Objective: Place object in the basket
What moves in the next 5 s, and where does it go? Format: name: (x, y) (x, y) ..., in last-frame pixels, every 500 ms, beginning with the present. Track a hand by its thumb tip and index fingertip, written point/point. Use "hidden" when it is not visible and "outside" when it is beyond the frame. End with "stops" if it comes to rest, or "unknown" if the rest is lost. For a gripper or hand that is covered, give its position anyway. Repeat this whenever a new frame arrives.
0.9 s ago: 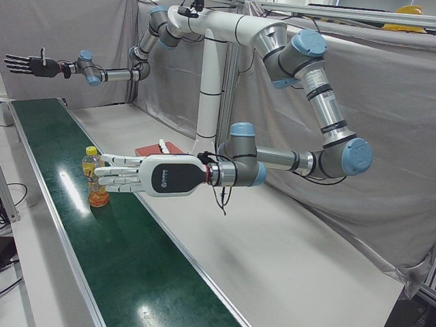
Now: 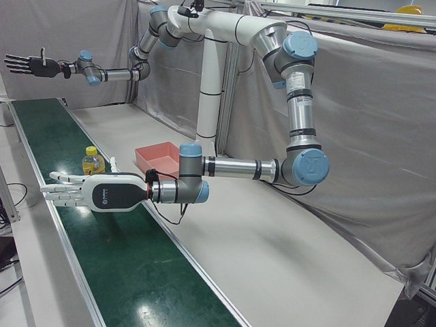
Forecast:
yellow-capped drink bottle: (95, 178) (95, 178) (95, 178) (95, 177) (95, 176) (98, 170) (107, 150) (125, 145) (145, 146) (163, 148) (172, 156)
right robot hand: (113, 157)/(50, 174) (121, 166)/(61, 183) (123, 170)/(69, 186) (116, 169)/(73, 182) (109, 168)/(77, 177) (107, 161)/(83, 168) (115, 143)/(92, 148) (131, 139)/(111, 144) (150, 141)/(134, 145) (166, 140)/(153, 145) (168, 131)/(151, 143)

